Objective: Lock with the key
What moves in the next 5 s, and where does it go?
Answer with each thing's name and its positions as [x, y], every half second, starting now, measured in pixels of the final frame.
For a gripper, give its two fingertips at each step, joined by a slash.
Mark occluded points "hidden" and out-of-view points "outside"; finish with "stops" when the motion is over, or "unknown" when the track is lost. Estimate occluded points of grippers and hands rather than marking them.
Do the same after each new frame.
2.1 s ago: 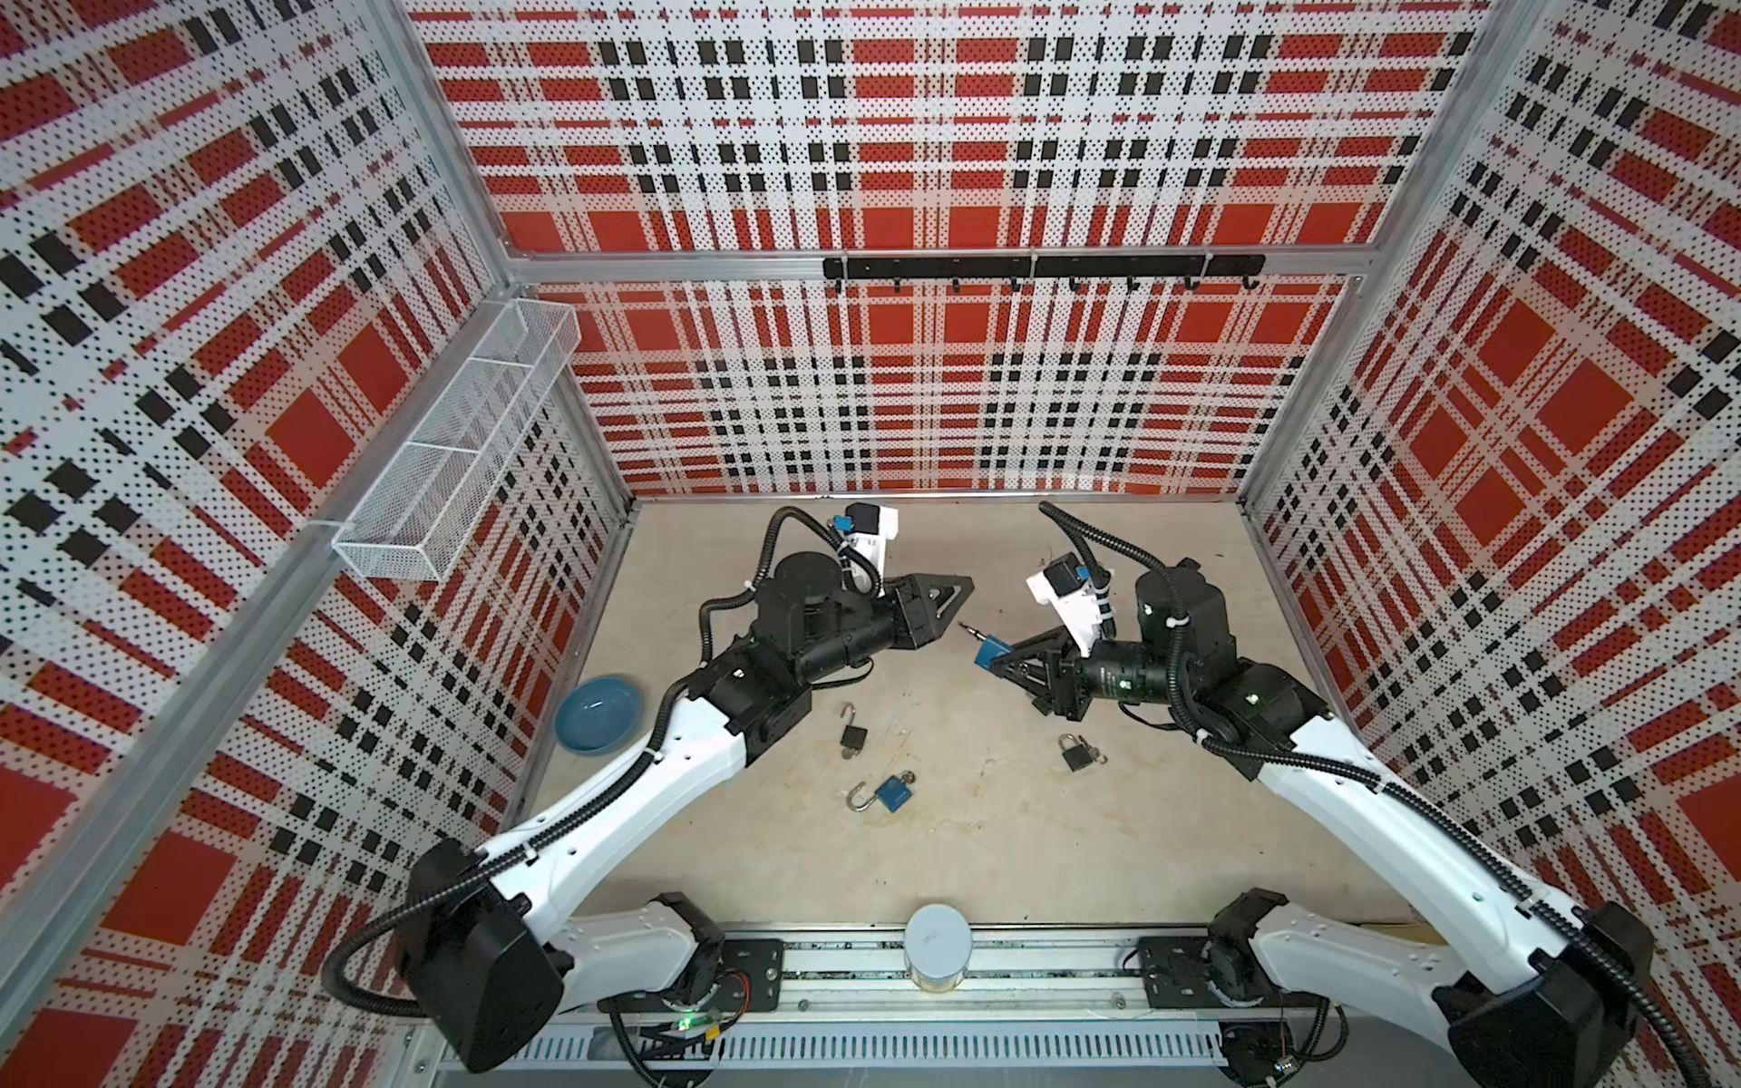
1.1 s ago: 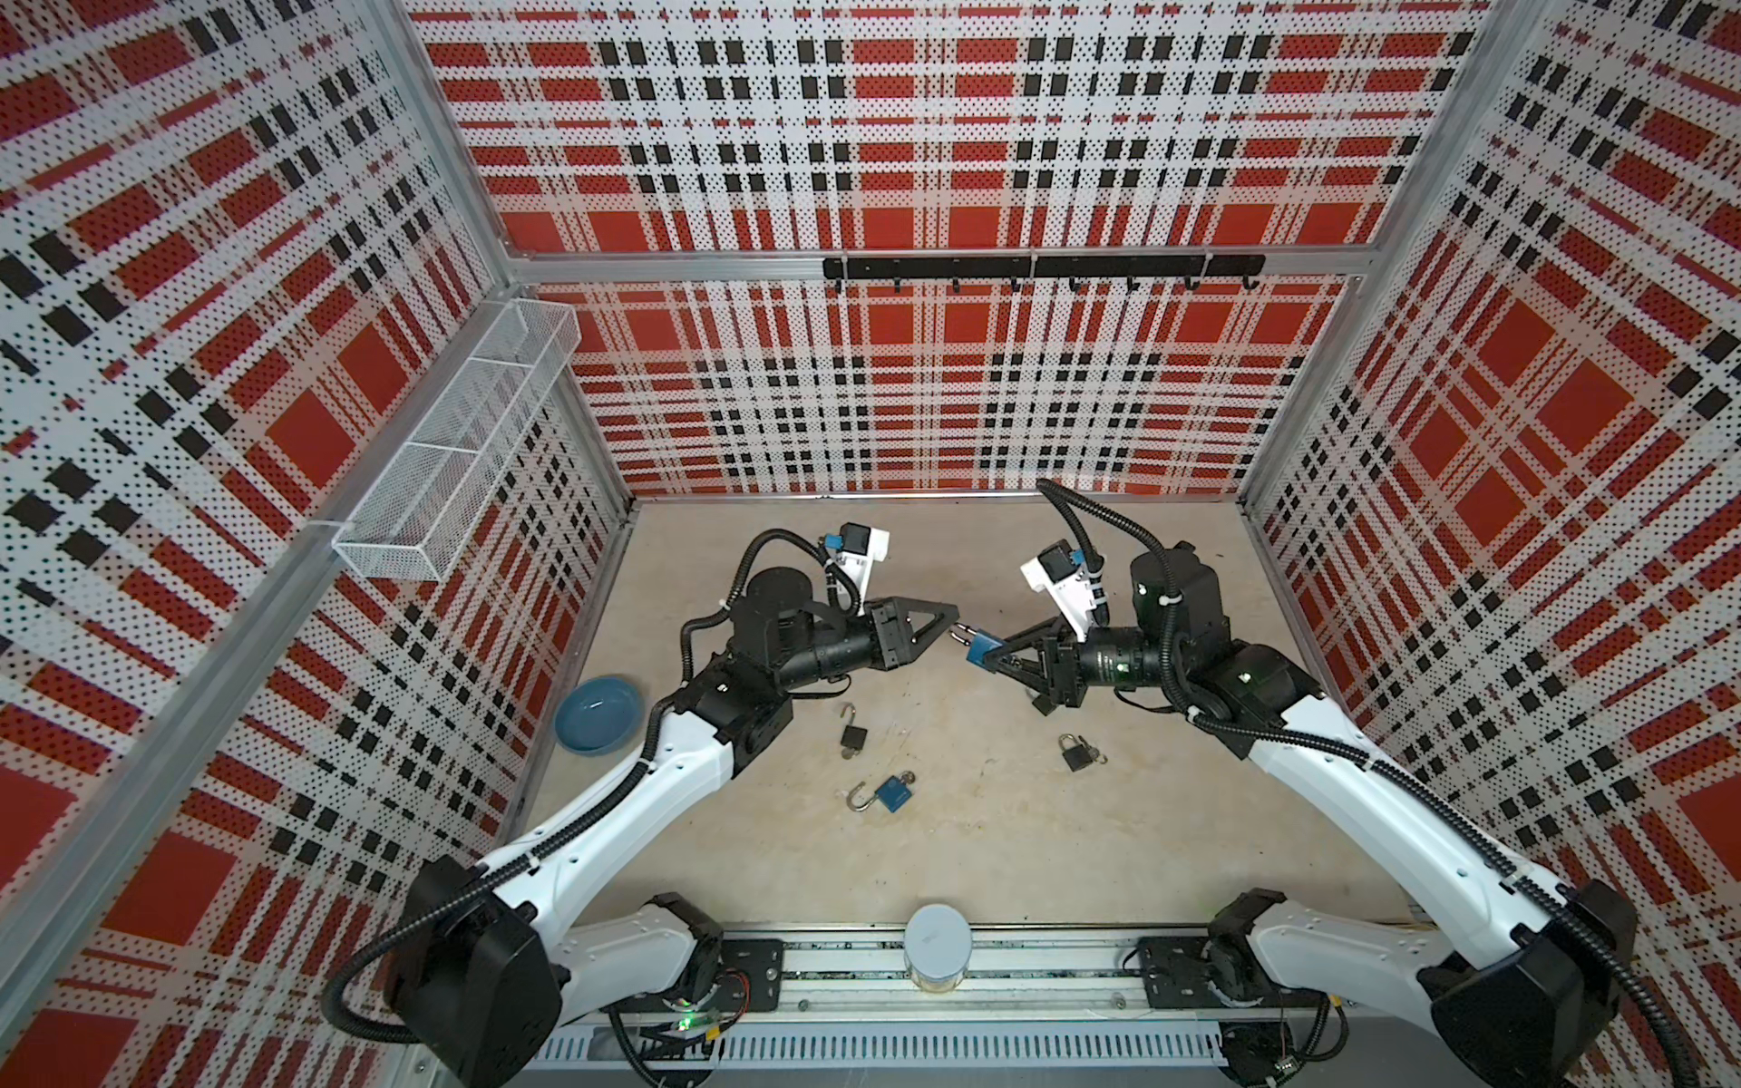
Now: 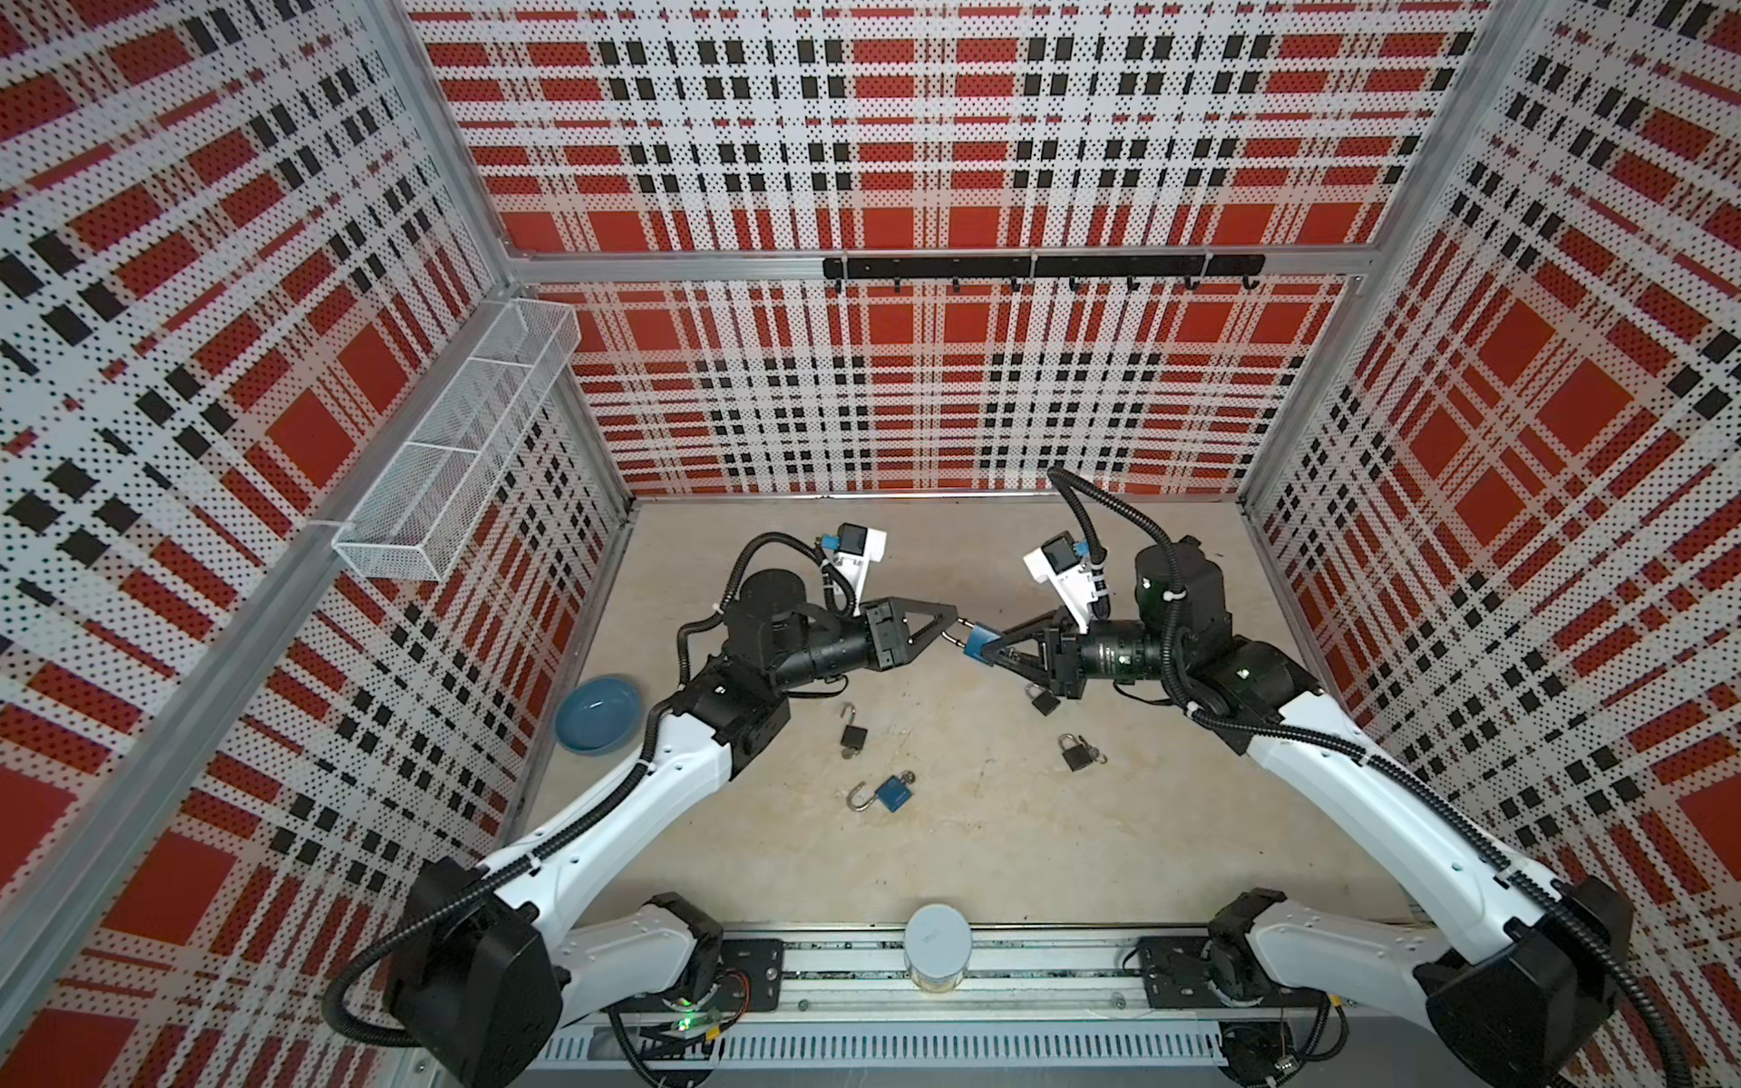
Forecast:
blue padlock: [974, 639] [977, 630] [977, 625] [977, 626] [979, 630] [979, 631] [971, 627] [965, 626] [958, 627] [937, 615] [935, 613]
robot's left gripper: [948, 614]/[955, 614] [951, 619]/[953, 619] [952, 613]/[953, 613] [958, 615]/[959, 615] [964, 626]/[965, 626] [966, 632]/[968, 632] [954, 626]/[955, 626] [953, 622]/[958, 621] [951, 619]/[953, 618] [910, 600]/[911, 599] [917, 605]/[918, 605]

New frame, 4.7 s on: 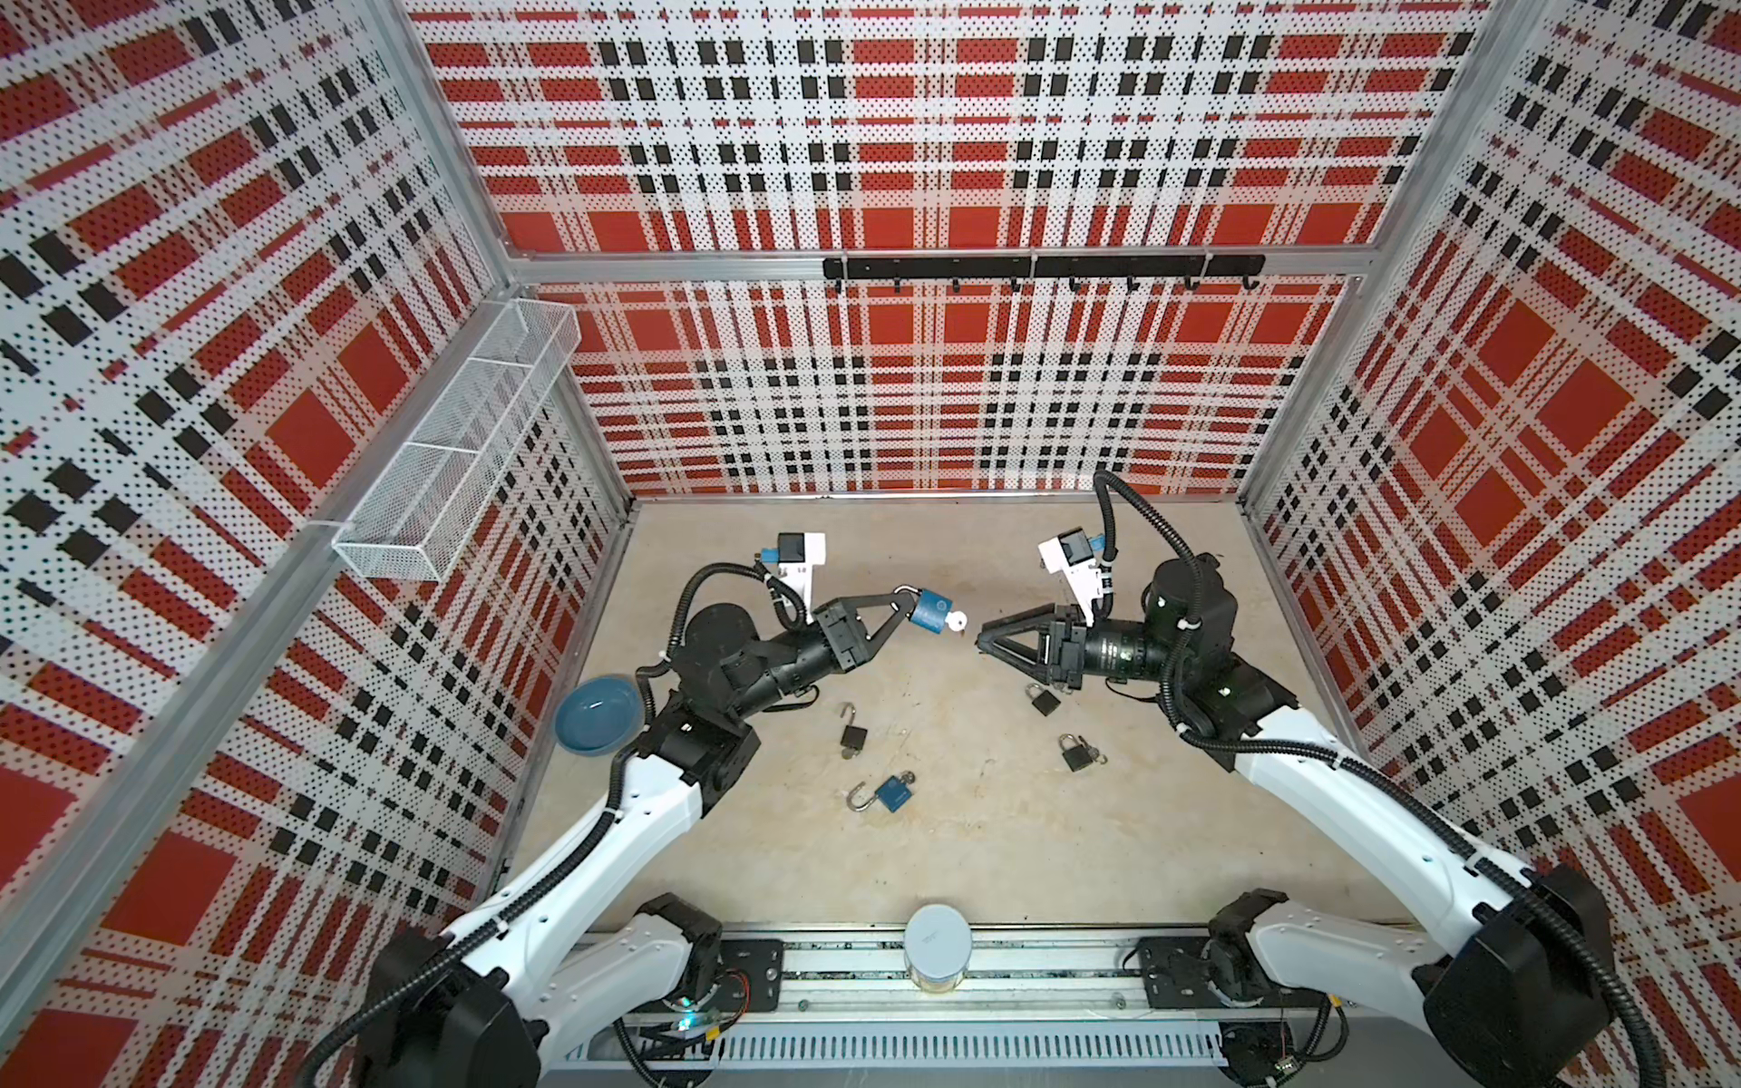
blue padlock: [925, 607] [941, 617] [944, 615] [933, 612] [916, 599] [941, 631] [974, 649] [998, 664] [986, 667] stops
small silver key: [955, 620] [969, 634] [971, 631] [963, 628] [995, 623] [1058, 609] [1063, 626] [1066, 639] [1061, 643] [1053, 647] [1043, 650]
robot's left gripper: [908, 599]/[910, 599] [925, 610]/[927, 609] [929, 607]/[930, 607] [914, 599]/[915, 598] [886, 577]/[887, 577] [929, 623]/[931, 622] [974, 651]/[976, 651] [995, 654]/[997, 653] [978, 661]/[981, 661] [970, 659]/[981, 657] [952, 655]/[971, 652]
robot's right gripper: [980, 641]/[983, 632] [972, 631]/[974, 626] [971, 628]/[971, 628] [971, 625]/[971, 625] [989, 629]/[989, 629] [1067, 616]/[1067, 616] [1079, 625]/[1079, 625] [1075, 643]/[1075, 643] [1071, 646]/[1071, 646] [1056, 650]/[1056, 650] [1050, 650]/[1050, 650]

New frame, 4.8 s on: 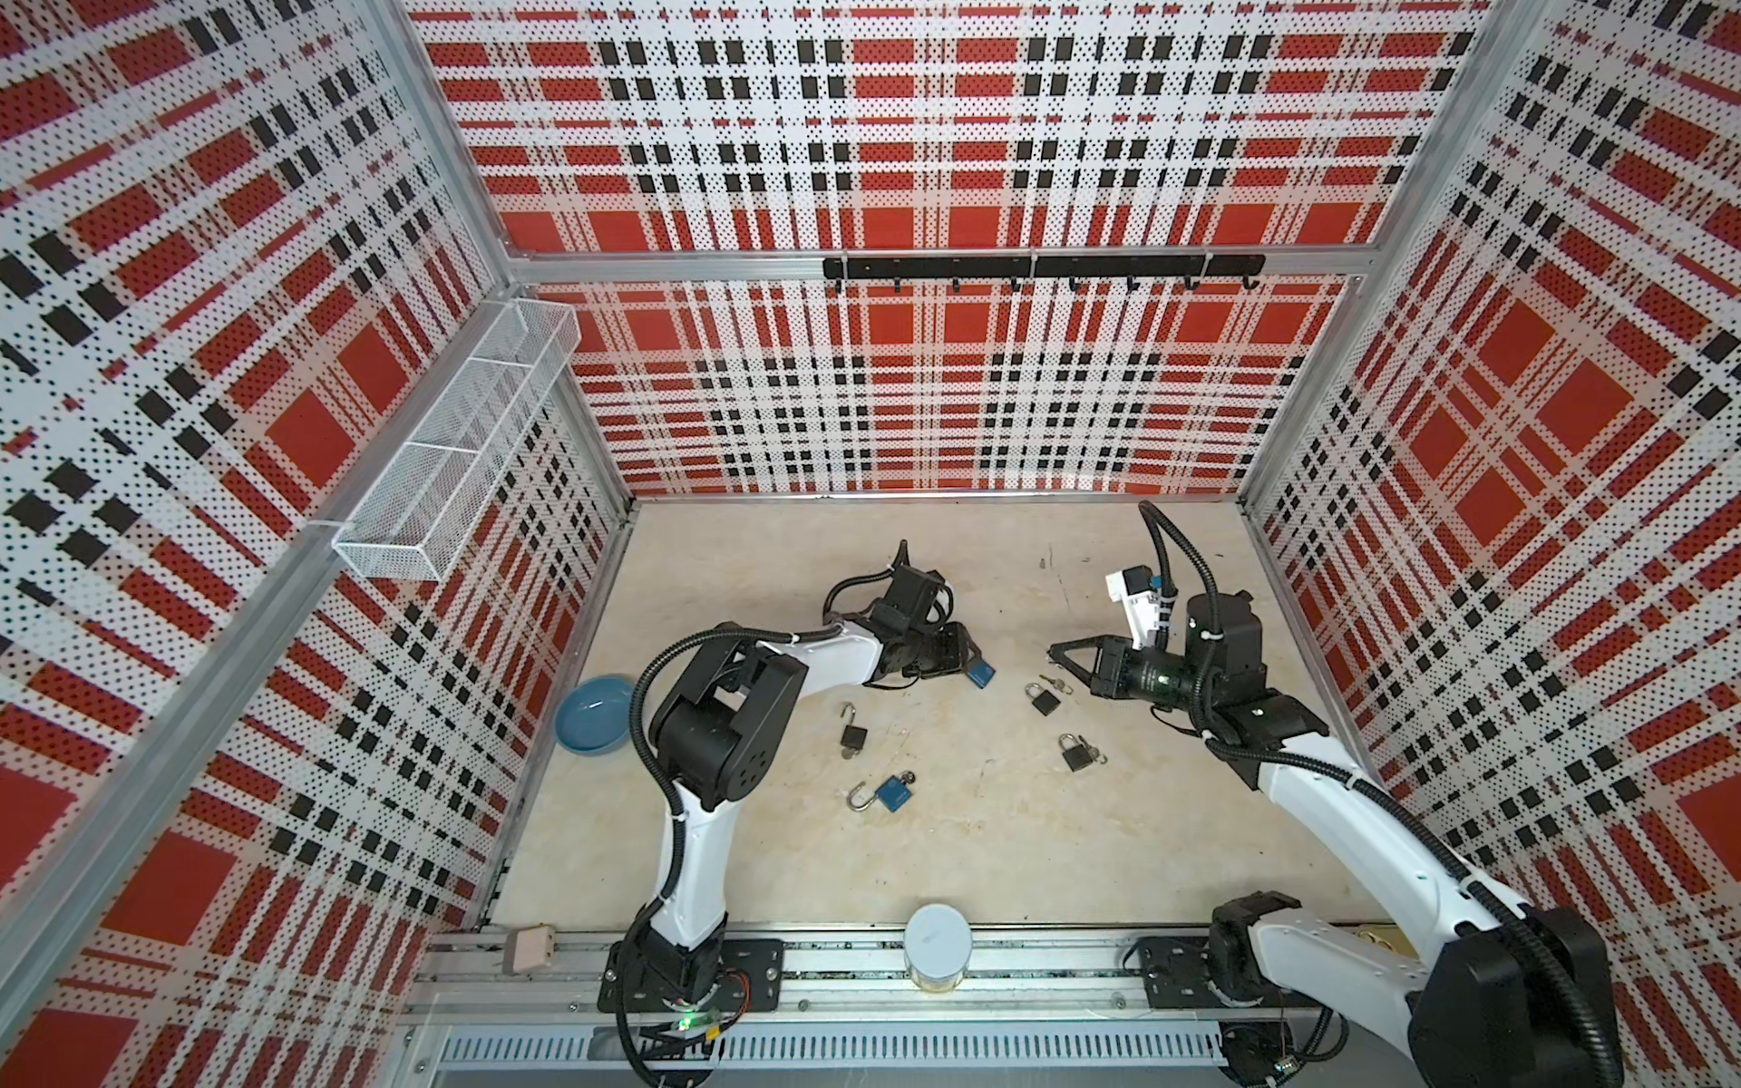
small silver key: [1045, 650] [1042, 650] [1026, 645] [991, 645] [986, 653] [985, 656] hidden hidden hidden [985, 656] [985, 656]
robot's left gripper: [961, 658]/[979, 655] [942, 637]/[961, 633] [892, 606]/[917, 603] [842, 637]/[869, 632] [828, 648]/[854, 641] [828, 650]/[854, 643] [823, 652]/[849, 645] [770, 690]/[799, 681] [759, 703]/[790, 694] stops
robot's right gripper: [1051, 651]/[1051, 651] [1049, 651]/[1049, 651] [1033, 647]/[1033, 647] [994, 645]/[994, 645] [987, 651]/[987, 651] [986, 653]/[991, 653] [984, 643]/[992, 643] [922, 710]/[924, 708] [897, 758]/[899, 756] [901, 769]/[902, 768] [905, 795]/[909, 792]

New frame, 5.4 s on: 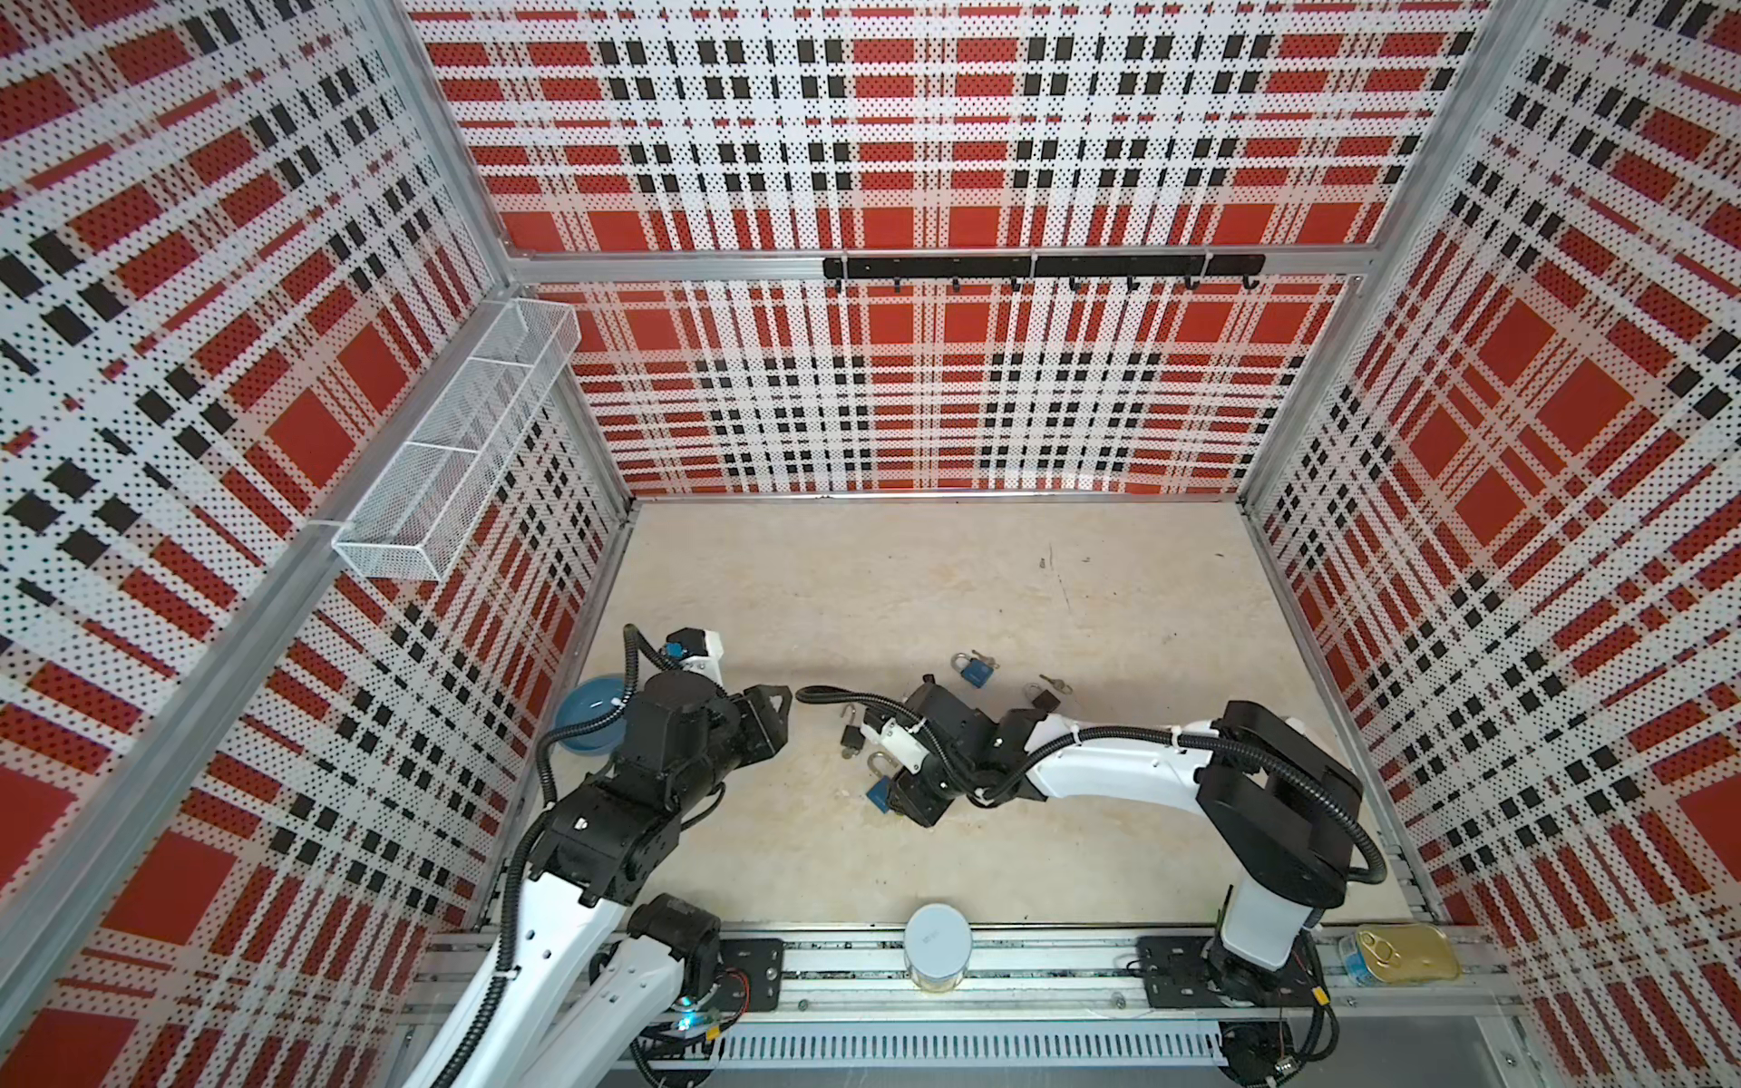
blue long-shackle padlock: [881, 789] hidden hidden hidden hidden hidden hidden hidden hidden [936, 718] [936, 718]
robot's left gripper: [757, 703]/[787, 693] [751, 701]/[782, 690] [743, 700]/[774, 689] [742, 702]/[773, 690] [743, 702]/[774, 690] [760, 690]/[789, 679] [798, 677]/[825, 667] [881, 679]/[904, 673] [904, 682]/[924, 678] [919, 682]/[936, 677] [928, 683]/[941, 680]
robot's right gripper: [889, 804]/[904, 785] [871, 802]/[888, 779] [875, 805]/[890, 783] [876, 809]/[891, 786] [877, 807]/[891, 786] [906, 768]/[922, 748] [937, 736]/[954, 717] stops

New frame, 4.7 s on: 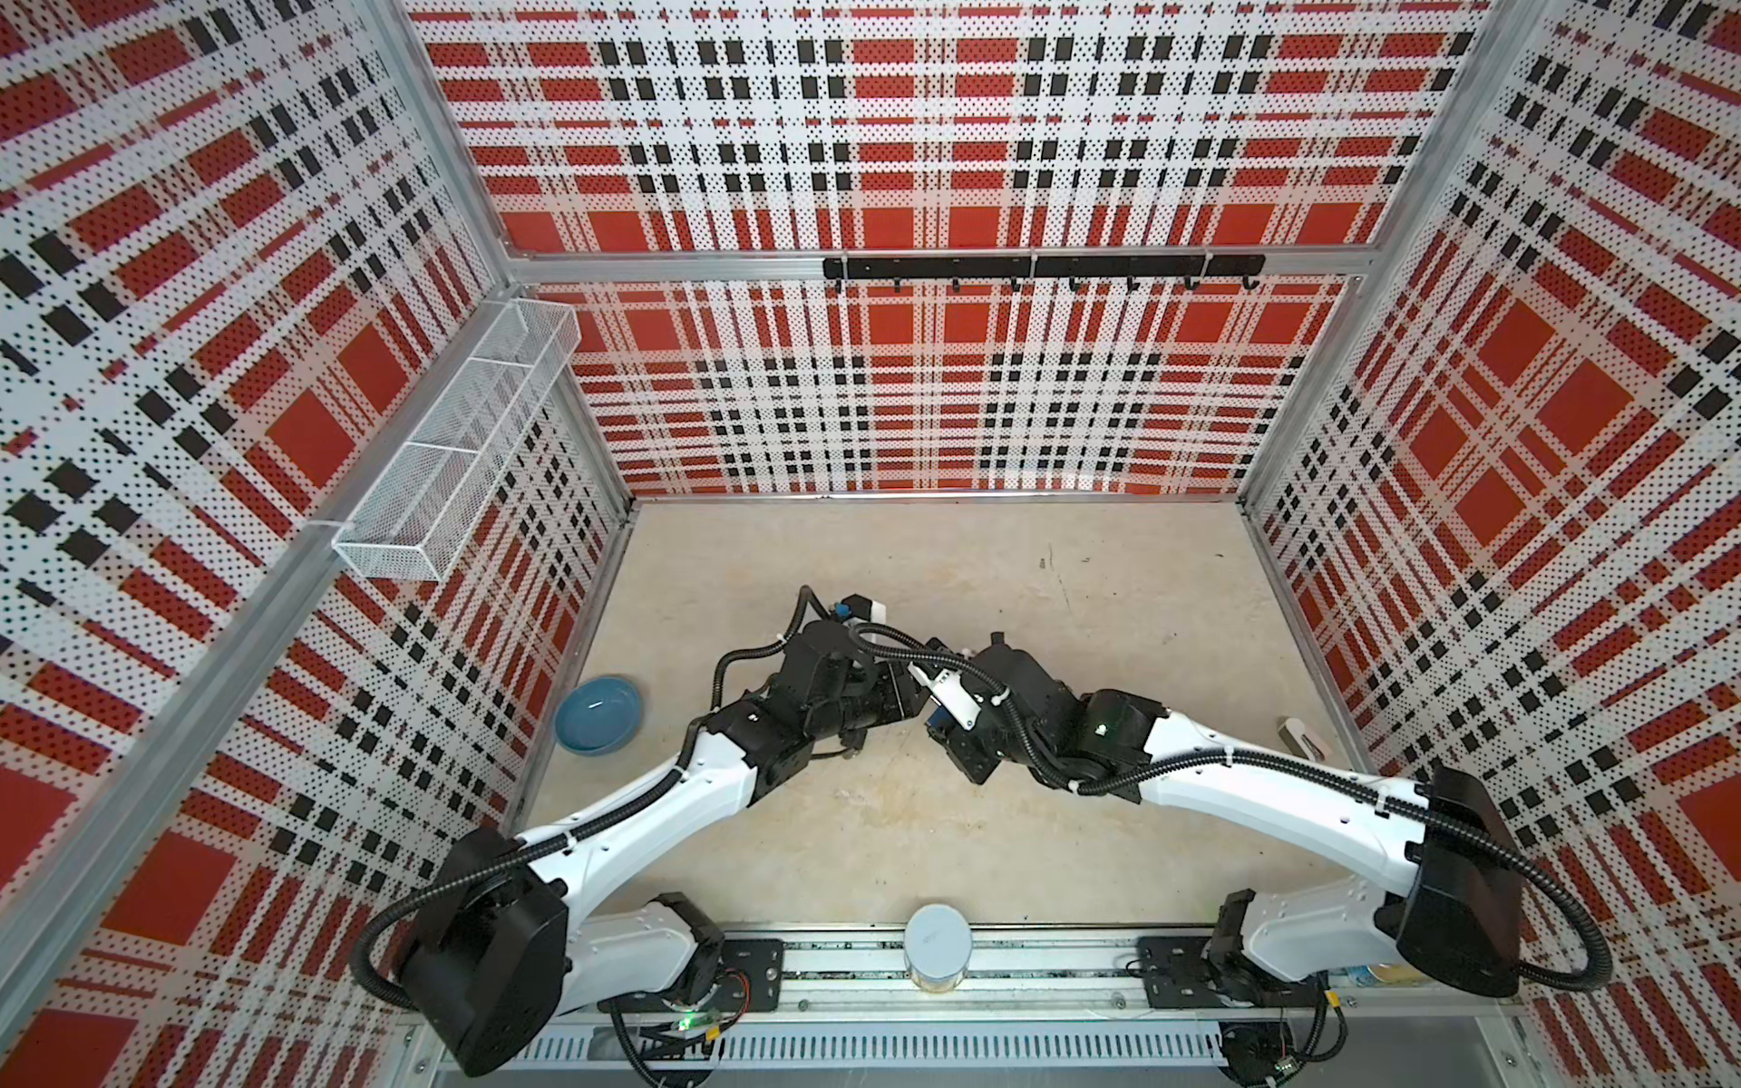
blue long-shackle padlock: [936, 718] hidden hidden [941, 661] [955, 615] [969, 599] stops
robot's left gripper: [924, 683]/[939, 679] [934, 682]/[940, 680] [941, 672]/[943, 671] [932, 627]/[934, 626] [936, 584]/[938, 583] [947, 564]/[948, 563] [959, 568]/[960, 566] [961, 564]/[962, 562] [963, 563]/[964, 562] [964, 563]/[965, 561] [899, 547]/[911, 534]
robot's right gripper: [934, 729]/[951, 709] [933, 730]/[950, 710] [933, 728]/[955, 703] [999, 657]/[1027, 640] [1023, 629]/[1041, 611] [1004, 629]/[1016, 608] [990, 624]/[1000, 601] [978, 623]/[986, 607] stops

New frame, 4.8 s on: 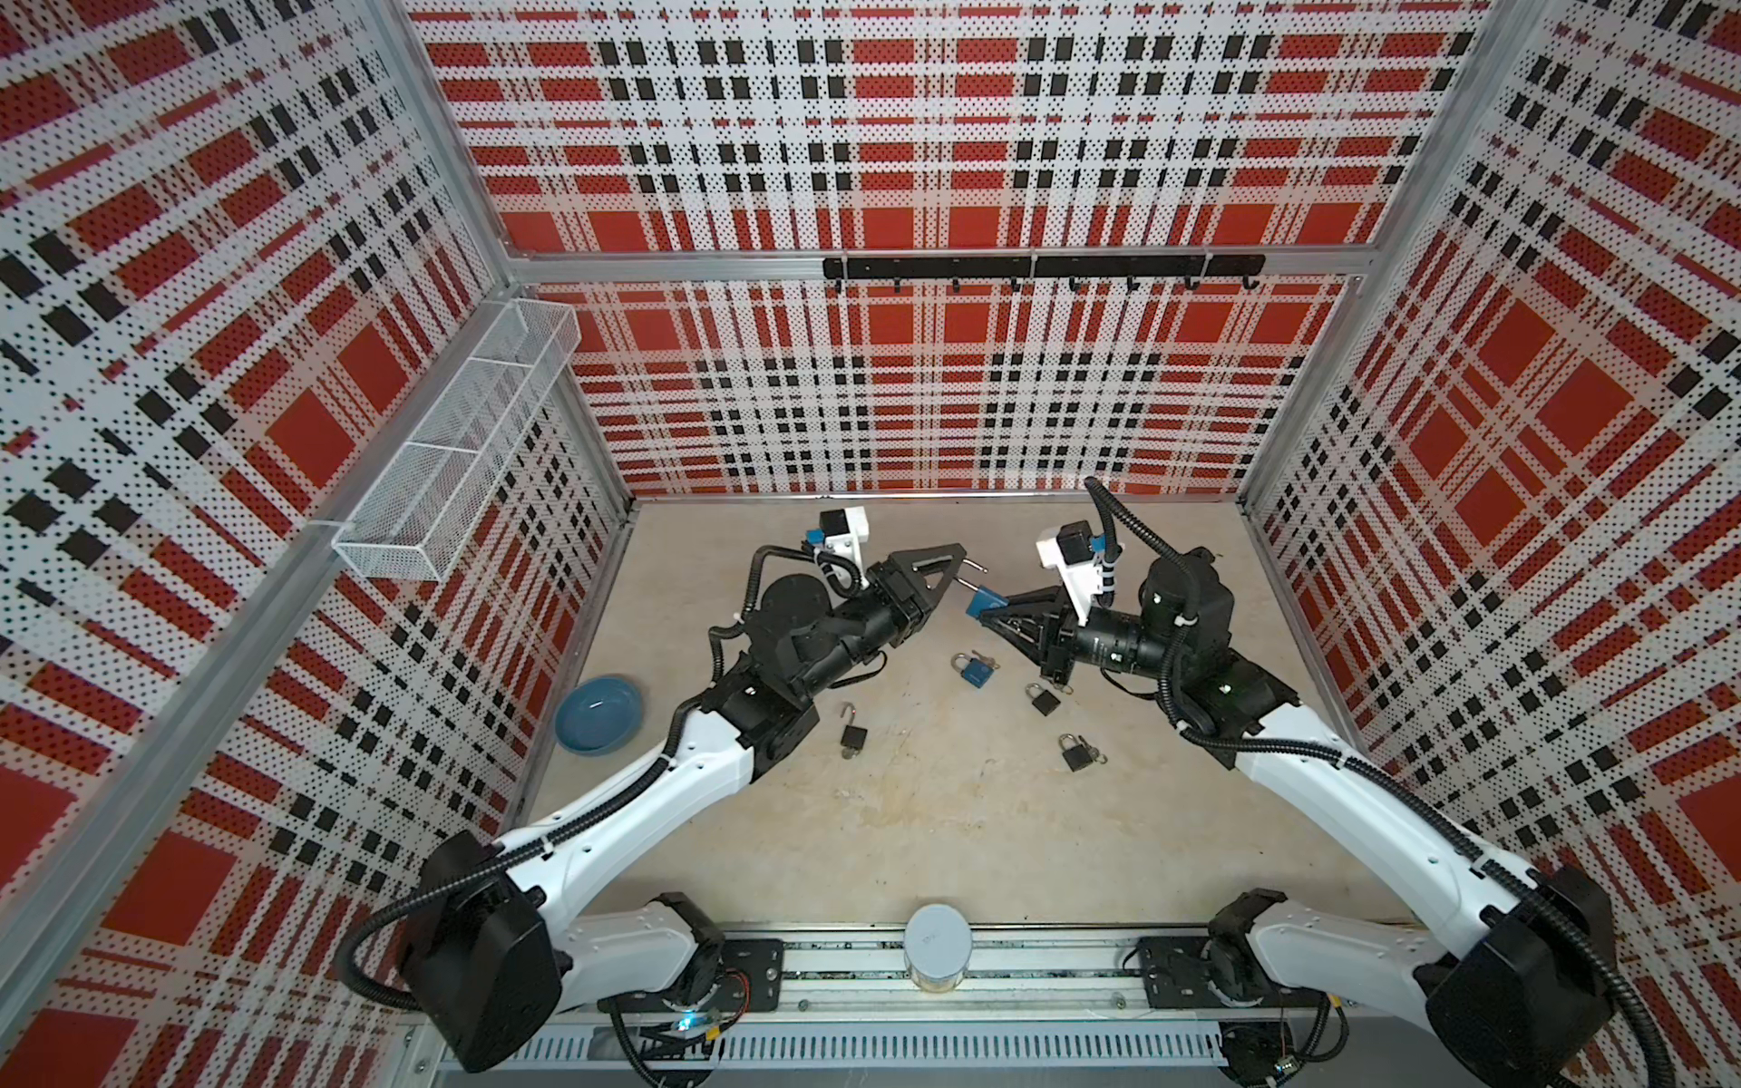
robot's left gripper: [949, 560]/[957, 547] [908, 550]/[924, 545] [935, 582]/[955, 584] [935, 576]/[954, 579] [945, 569]/[961, 573] [944, 580]/[959, 583] [936, 580]/[946, 582] stops

